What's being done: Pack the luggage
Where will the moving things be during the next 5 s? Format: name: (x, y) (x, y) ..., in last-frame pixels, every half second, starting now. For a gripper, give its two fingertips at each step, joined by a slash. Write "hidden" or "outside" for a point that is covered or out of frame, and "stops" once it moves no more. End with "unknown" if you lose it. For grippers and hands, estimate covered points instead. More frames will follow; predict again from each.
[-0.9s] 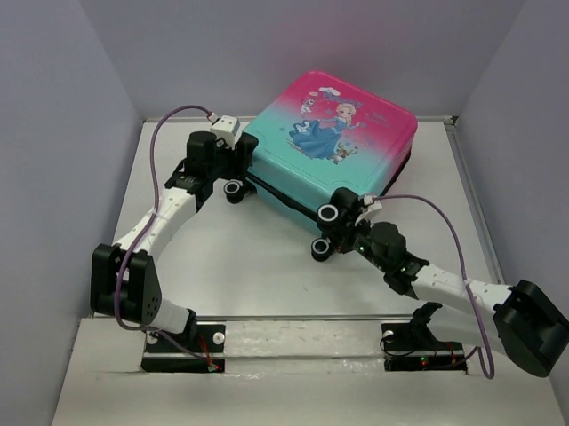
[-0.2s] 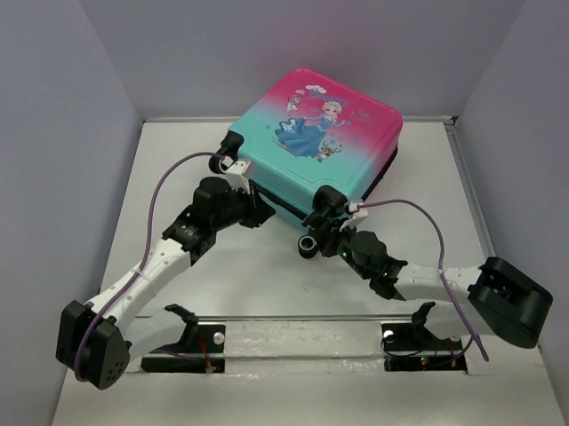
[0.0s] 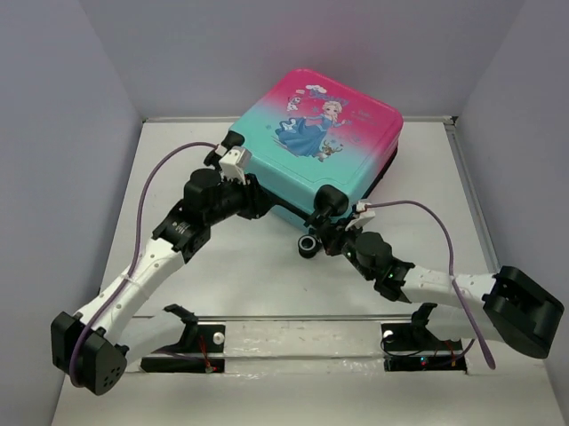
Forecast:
pink and teal suitcase: (313, 155) (313, 155) (323, 149) (339, 147) (339, 151) (338, 153) (338, 153) (325, 154) (317, 162) (321, 162) (327, 166)
robot's left gripper: (271, 198)/(279, 201) (316, 221)/(336, 232) (347, 208)/(362, 211) (394, 198)/(413, 198) (242, 135)/(272, 140) (238, 194)/(267, 201) (255, 182)/(274, 187) (255, 187)/(270, 189) (246, 208)/(260, 207) (263, 208)/(278, 204) (289, 230)/(302, 226)
robot's right gripper: (319, 226)/(320, 226) (321, 230)/(322, 230) (338, 226)/(338, 226) (336, 207)/(336, 207) (327, 220)/(328, 220) (327, 222)/(327, 222) (328, 223)/(328, 223) (311, 211)/(311, 211) (249, 222)/(249, 221) (254, 220)/(254, 220) (271, 244)/(289, 237)

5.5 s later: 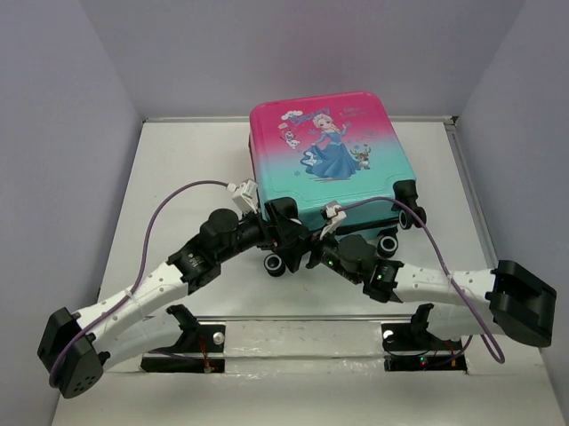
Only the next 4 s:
robot's left gripper: (289, 229)/(307, 228) (282, 224)/(299, 222) (255, 221)/(273, 220) (257, 246)/(274, 246) (269, 233)/(277, 233) (264, 231)/(267, 231) (226, 204)/(226, 203) (220, 189)/(240, 183) (172, 192)/(202, 197)
robot's right gripper: (277, 245)/(299, 233) (269, 235)/(292, 219) (273, 227)/(289, 217) (272, 227)/(288, 217) (266, 227)/(281, 217) (278, 231)/(293, 222) (302, 244)/(316, 235) (278, 249)/(300, 233) (362, 209)/(384, 189)

